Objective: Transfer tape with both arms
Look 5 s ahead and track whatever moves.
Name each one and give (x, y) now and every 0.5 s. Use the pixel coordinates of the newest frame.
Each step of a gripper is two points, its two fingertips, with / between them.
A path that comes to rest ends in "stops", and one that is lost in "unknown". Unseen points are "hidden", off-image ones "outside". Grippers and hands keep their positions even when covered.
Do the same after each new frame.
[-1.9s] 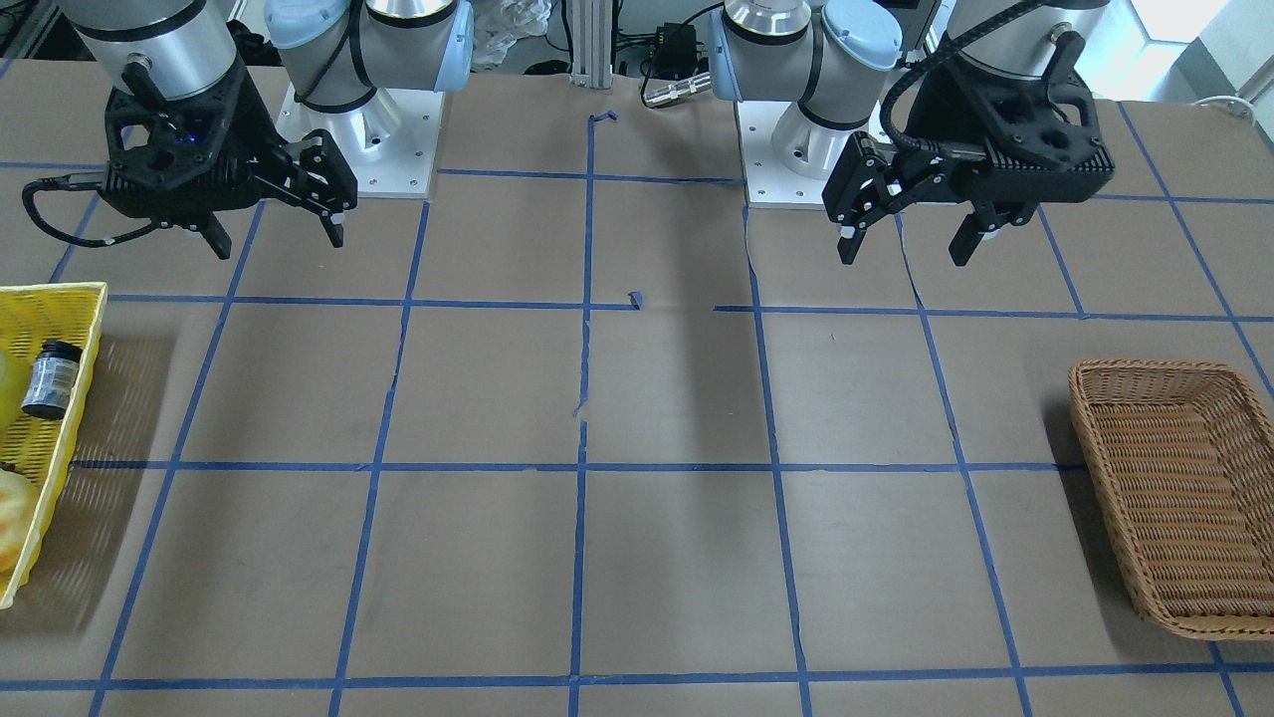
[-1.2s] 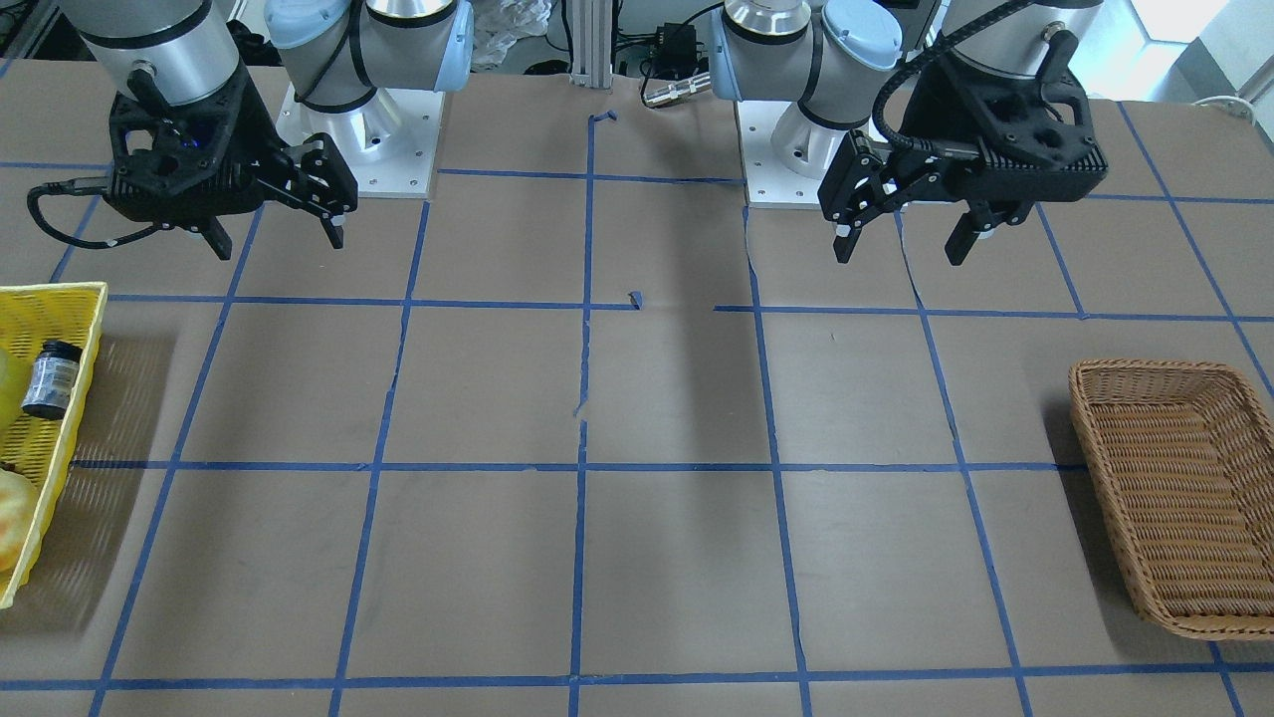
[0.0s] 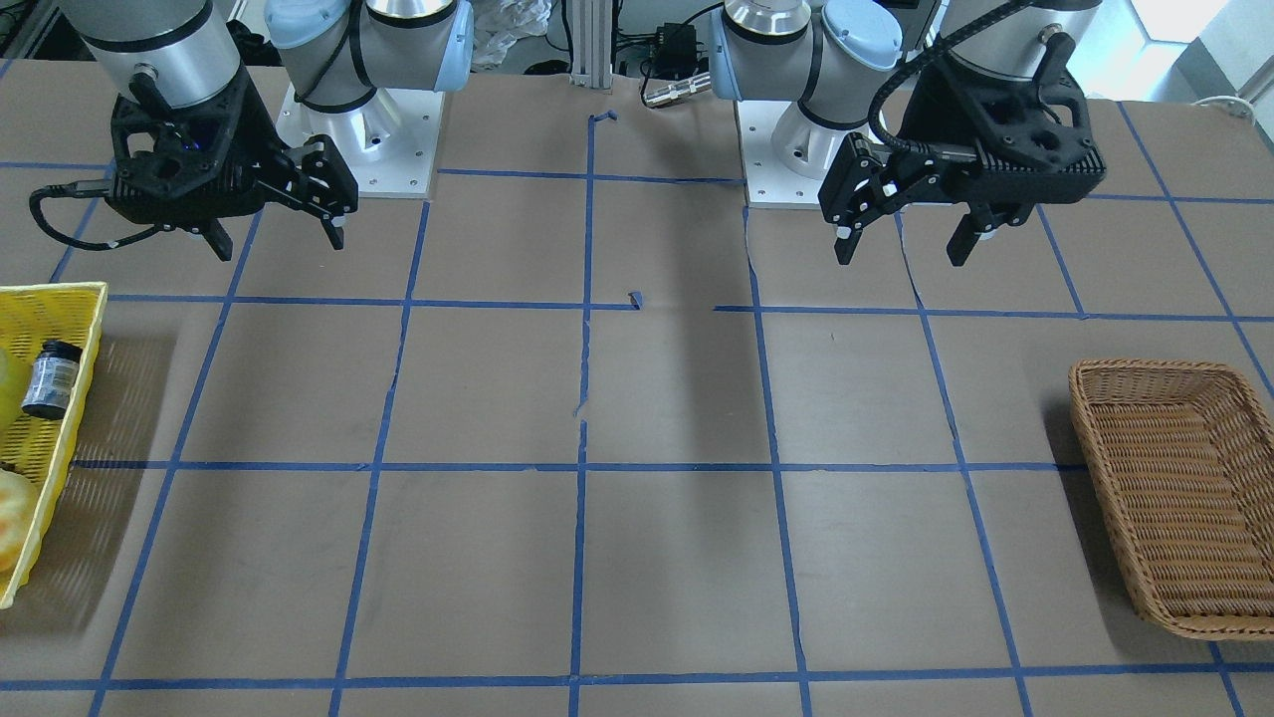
robot's right gripper: (337, 244)/(235, 254) (337, 244)/(235, 254) (337, 243)/(234, 253) (338, 246)/(237, 256) (258, 279)/(156, 288) (42, 322)/outside outside (4, 350)/outside (25, 356)/outside (12, 364)/outside outside

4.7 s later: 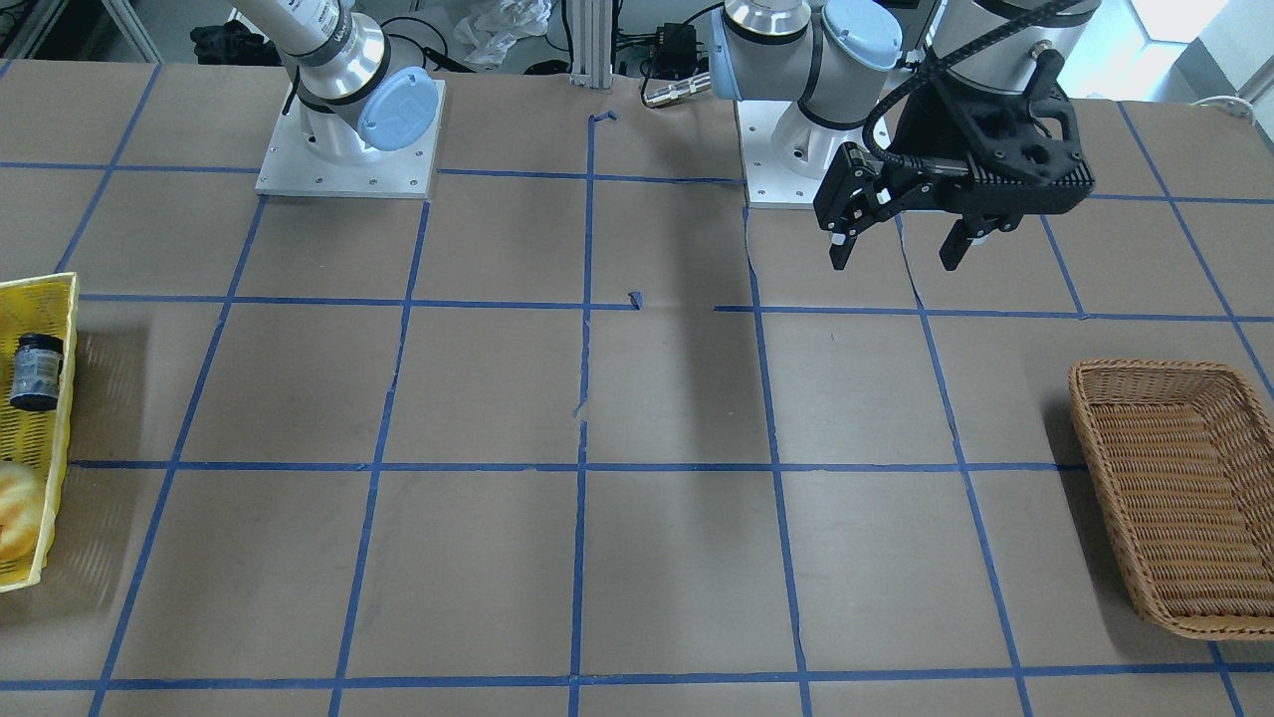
yellow tape roll: hidden hidden hidden (261, 453) (401, 474) (542, 495) (579, 494) stops
robot's left gripper: (941, 264)/(840, 264) (941, 262)/(840, 263) (940, 263)/(839, 263) (946, 263)/(845, 263) (948, 263)/(847, 263) (945, 264)/(844, 264) (943, 288)/(842, 288) (915, 328)/(817, 326) (794, 394)/(703, 395) (683, 467)/(606, 467) (646, 478)/(584, 477)
robot's right gripper: outside outside (67, 377)/(46, 378) (351, 445)/(331, 443) (568, 499)/(551, 493) (612, 498)/(596, 491) (632, 498)/(594, 482) (551, 494)/(472, 471) (316, 381)/(218, 374) (266, 292)/(163, 285) (321, 281)/(220, 272)

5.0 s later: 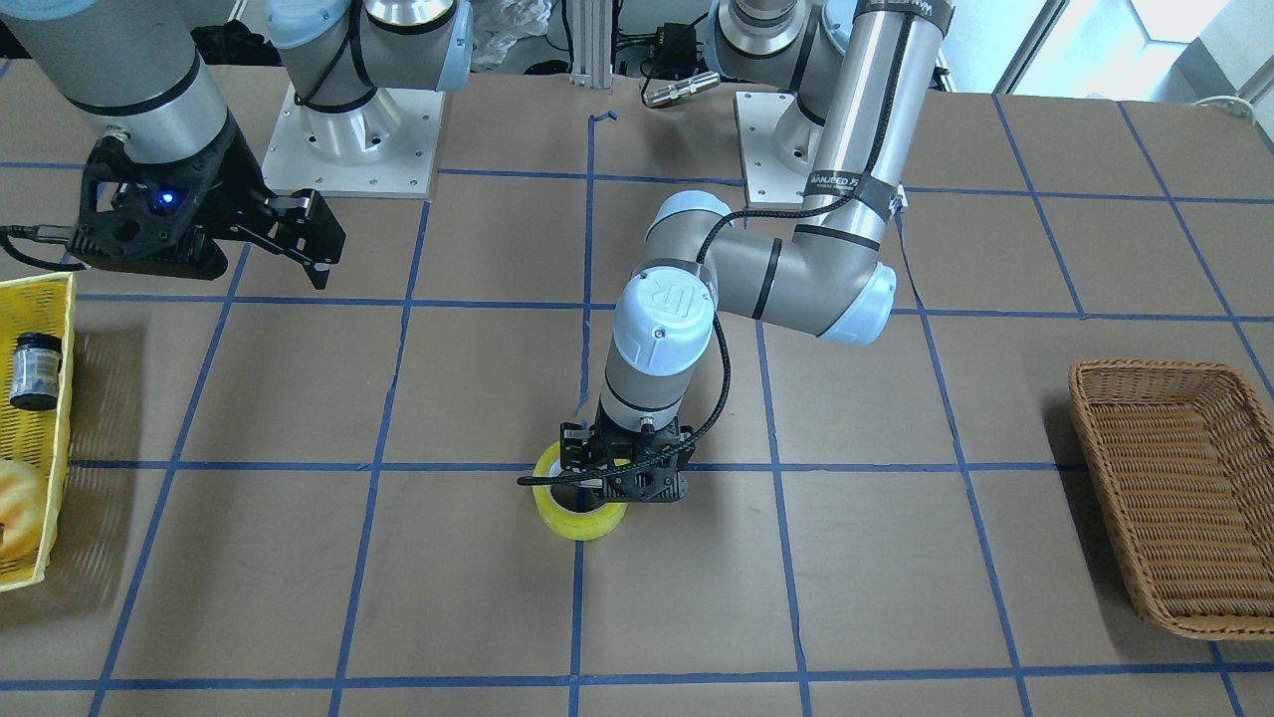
yellow tape roll: (581, 490) (611, 488) (652, 486) (843, 487) (1034, 489) (1218, 490) (1208, 506) (1198, 521) (1190, 532) stops
robot's left gripper: (648, 478)/(584, 477) (625, 479)/(602, 479) (706, 478)/(688, 480) (929, 482)/(909, 482) (1159, 469)/(1139, 466) outside (1258, 532)/(1234, 525) outside/(1217, 477) (1205, 445)/(1127, 422) (956, 343)/(876, 332) (895, 286)/(814, 284)

